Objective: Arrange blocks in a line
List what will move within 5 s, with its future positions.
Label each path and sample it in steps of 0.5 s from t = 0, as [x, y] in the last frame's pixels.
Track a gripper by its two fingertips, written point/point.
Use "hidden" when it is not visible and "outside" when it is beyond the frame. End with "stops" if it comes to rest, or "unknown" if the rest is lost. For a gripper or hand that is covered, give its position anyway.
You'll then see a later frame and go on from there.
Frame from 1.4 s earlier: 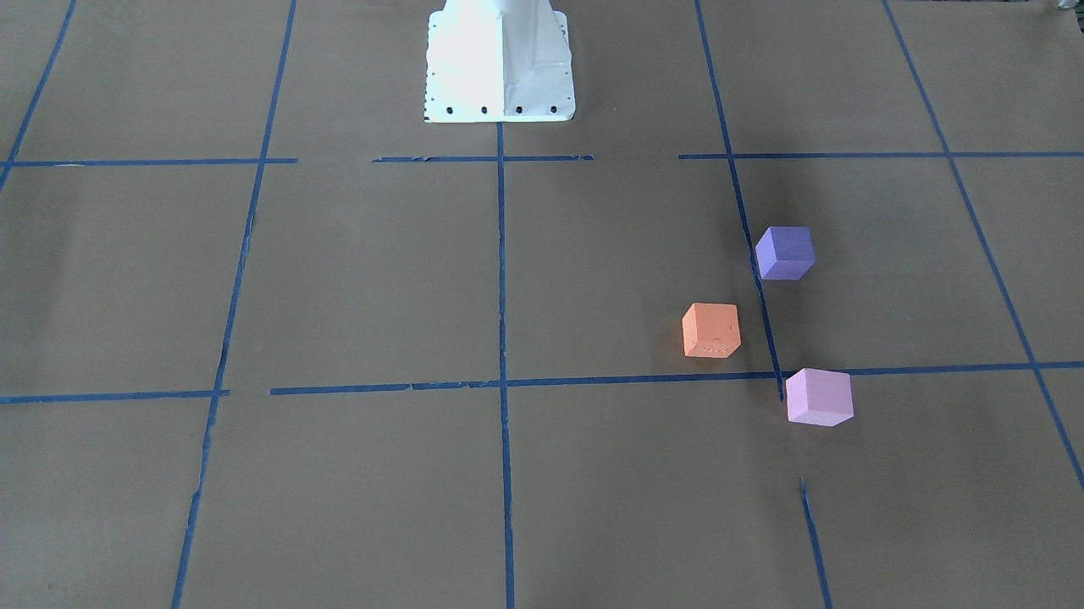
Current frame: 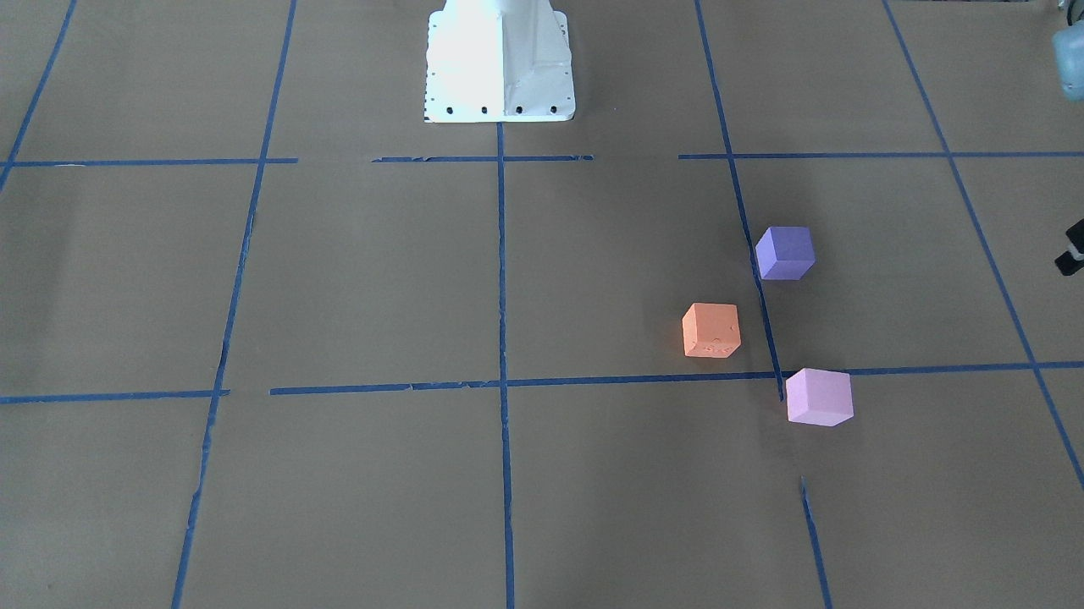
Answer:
orange block: [711, 330] [711, 330] [711, 330] [711, 330] [711, 330] [711, 330] [711, 330] [711, 330] [718, 326] [726, 321] [733, 316]
robot's left gripper: outside/[1063, 272] [910, 285]/[845, 288] [777, 291]/[714, 281] [745, 309]/[684, 299] [744, 318]/[685, 309] [742, 326]/[683, 318] [742, 332]/[683, 326] [741, 335]/[683, 329] [726, 337]/[685, 334] [722, 333]/[687, 330] [746, 318]/[709, 316]

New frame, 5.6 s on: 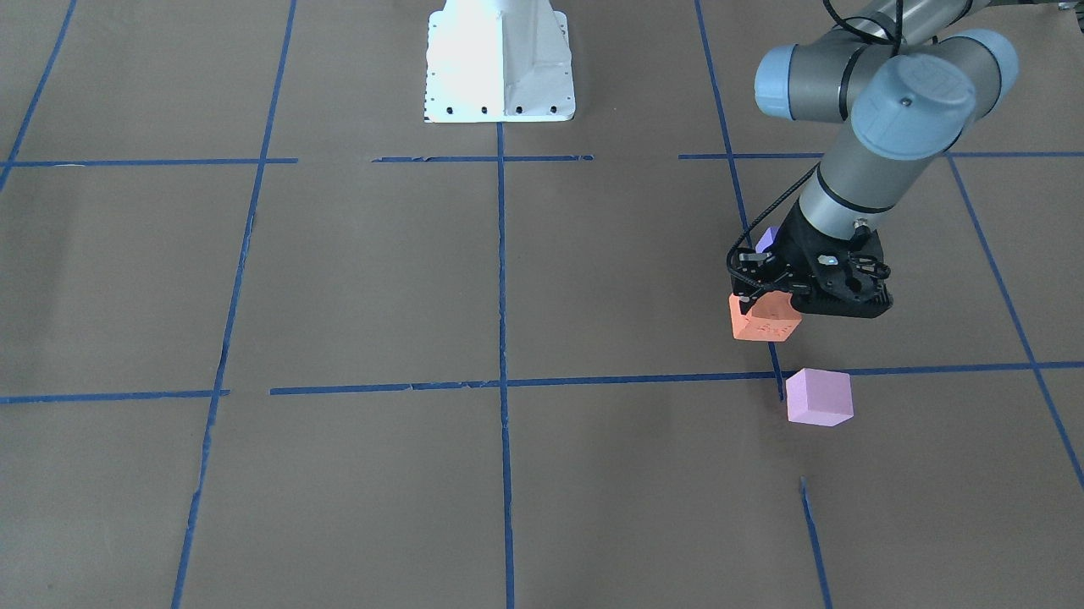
orange block: [766, 313] [796, 315] [826, 318] [851, 320] [843, 324] [836, 328] [824, 328] [814, 327] [806, 326] stops
robot's left gripper: [784, 315]/[744, 311] [855, 320]/[814, 315] [870, 316]/[830, 312] [868, 326]/[829, 323] [857, 329]/[821, 326] [849, 334]/[813, 332] [840, 336]/[805, 334] [827, 334]/[793, 332] [820, 332]/[787, 330] [827, 332]/[783, 329] [835, 331]/[778, 326]

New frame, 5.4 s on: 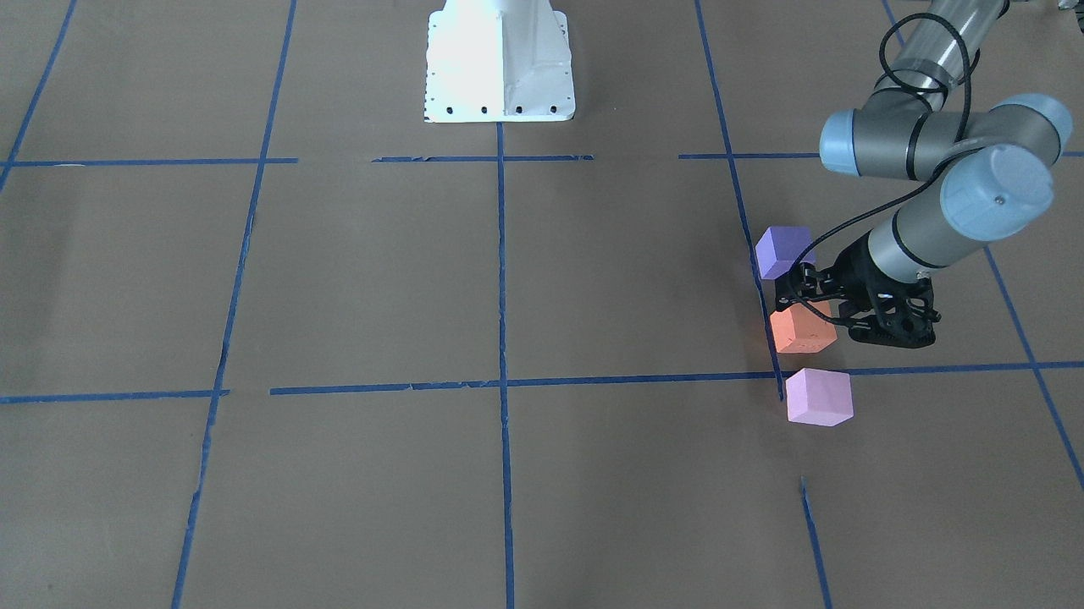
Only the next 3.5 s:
robot's left gripper: [836, 316]/[777, 307] [969, 310]/[900, 303] outside/[1079, 297] outside outside outside stops

